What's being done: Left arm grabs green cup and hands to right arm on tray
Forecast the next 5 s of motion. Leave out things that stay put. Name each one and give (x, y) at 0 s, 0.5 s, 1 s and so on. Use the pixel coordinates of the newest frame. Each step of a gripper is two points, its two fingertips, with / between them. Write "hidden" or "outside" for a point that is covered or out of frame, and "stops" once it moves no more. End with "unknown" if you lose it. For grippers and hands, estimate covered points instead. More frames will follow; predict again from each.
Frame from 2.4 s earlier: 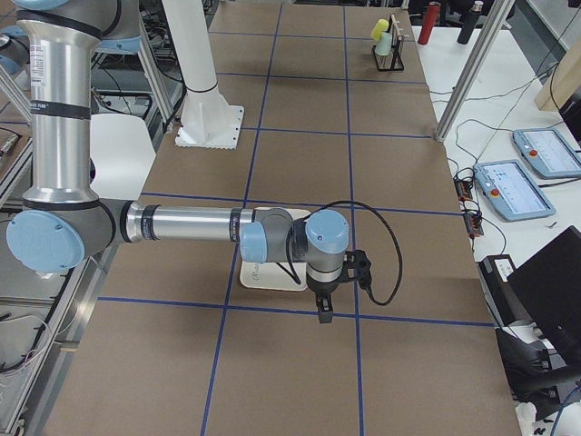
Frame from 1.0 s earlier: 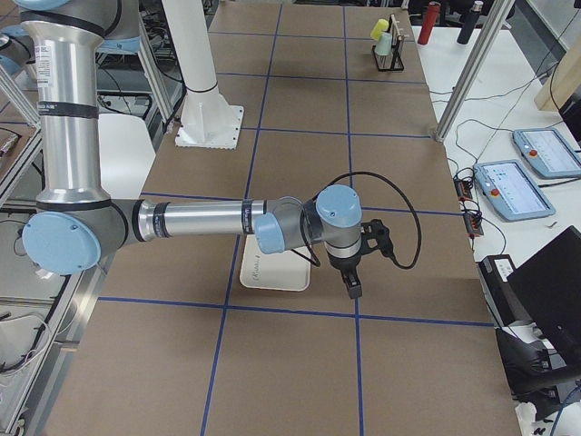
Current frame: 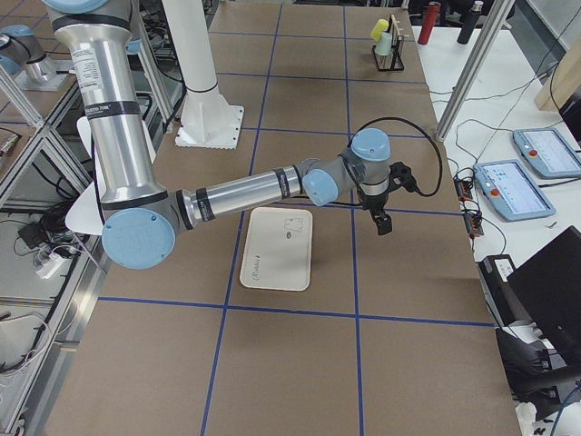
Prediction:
pale green cup: (384, 44) (384, 44) (384, 44) (384, 44) (384, 43) (385, 43) (385, 42) (386, 39) (387, 28) (388, 17) (388, 13)
robot's left gripper: outside/(362, 2) (380, 14)/(377, 22) (385, 28)/(383, 38) (385, 34)/(383, 44) (385, 35)/(383, 45) (384, 37)/(383, 45) (384, 38)/(383, 44) (386, 34)/(385, 40) (386, 25)/(386, 30) (386, 11)/(386, 14) (386, 5)/(388, 8)
robot's right gripper: (368, 210)/(382, 233) (366, 208)/(380, 230) (366, 207)/(380, 229) (367, 205)/(381, 228) (367, 205)/(381, 228) (367, 205)/(381, 228) (367, 205)/(381, 228) (367, 205)/(381, 228) (367, 205)/(381, 228) (367, 205)/(381, 227) (364, 196)/(378, 218)

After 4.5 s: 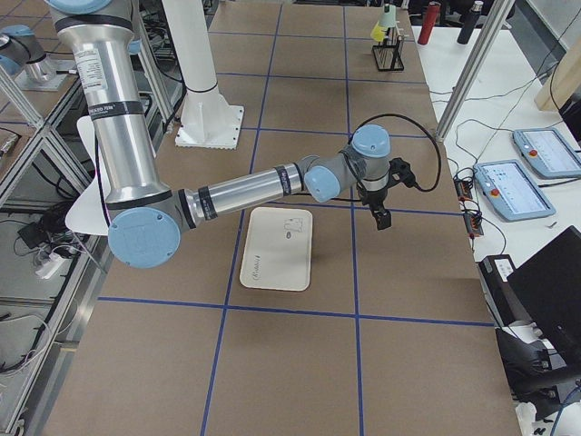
pale green cup: (388, 17) (388, 13) (378, 17) (363, 25) (347, 33) (333, 37) (320, 41) (313, 41) (309, 41) (304, 40) (301, 40)
robot's left gripper: (386, 12)/(386, 15) (386, 5)/(388, 8) (379, 12)/(382, 13) (364, 23)/(369, 20) (344, 29)/(351, 25) (324, 40)/(332, 35) (313, 38)/(321, 31) (304, 37)/(311, 27) (299, 39)/(307, 29) stops
robot's right gripper: (367, 205)/(381, 227) (364, 196)/(378, 218) (368, 167)/(377, 192) (365, 142)/(369, 168) (357, 117)/(359, 145) (347, 93)/(348, 121) (335, 75)/(335, 102) (318, 59)/(319, 85) (310, 40)/(308, 63) (303, 34)/(301, 56) (302, 31)/(299, 52)

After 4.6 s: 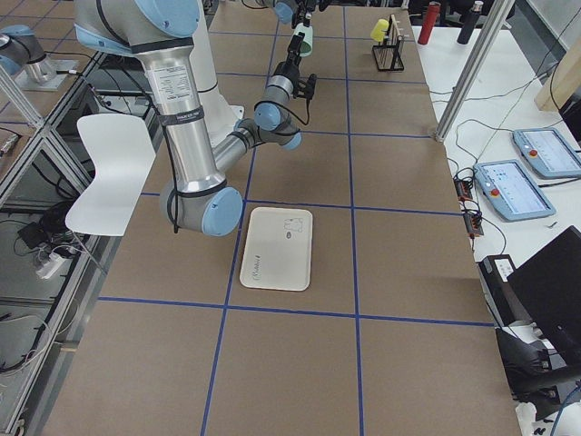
pale green cup: (303, 40) (300, 41) (296, 41) (295, 42) (297, 43) (298, 43) (301, 45) (311, 56) (334, 82) (356, 109) (363, 141)
robot's left gripper: (298, 36)/(305, 26) (295, 38)/(302, 28) (291, 39)/(299, 29) (290, 39)/(298, 29) (291, 39)/(298, 29) (291, 39)/(298, 28) (292, 38)/(302, 21) (296, 40)/(306, 24) (311, 44)/(319, 31) (331, 39)/(337, 31) (340, 26)/(342, 24)
robot's right gripper: (303, 34)/(300, 55) (303, 30)/(300, 51) (304, 28)/(301, 48) (303, 29)/(301, 45) (303, 32)/(302, 39) (303, 34)/(302, 37) (302, 36)/(302, 37) (312, 46)/(312, 47) (336, 67)/(336, 69) (356, 98)/(356, 99) (373, 128)/(373, 129)

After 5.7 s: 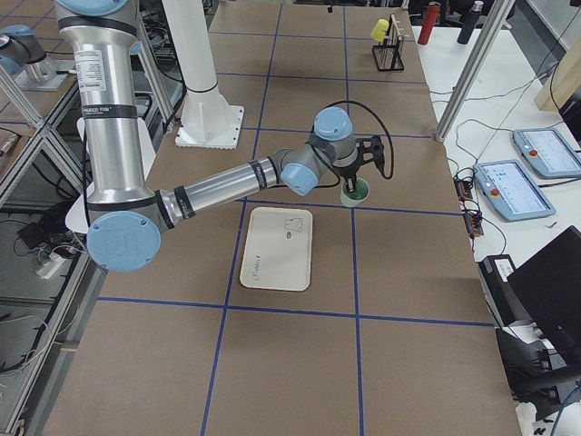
pale green cup: (354, 193) (318, 226) (304, 231) (293, 233) (288, 235) (289, 236) (290, 236) (290, 236) hidden hidden hidden
robot's left gripper: (333, 6)/(328, 13) outside/(320, 2) outside/(318, 2) outside/(311, 3) outside stops
robot's right gripper: (348, 191)/(349, 192) (316, 220)/(316, 222) (296, 227)/(296, 228) (287, 227)/(287, 228) (286, 227)/(287, 228) (289, 227)/(290, 229) (290, 217)/(293, 228) (291, 204)/(295, 226) (306, 206)/(312, 229) (311, 240)/(317, 267) (290, 275)/(292, 308)

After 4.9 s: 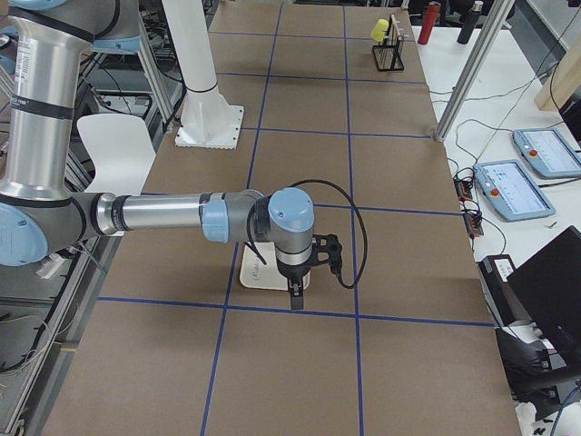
robot's right gripper: (294, 273)/(297, 304) (286, 277)/(287, 310) (286, 278)/(286, 311) (287, 278)/(287, 311) (287, 278)/(287, 311) (287, 278)/(287, 311) (287, 278)/(287, 311) (287, 278)/(287, 310) (287, 273)/(288, 306) stops

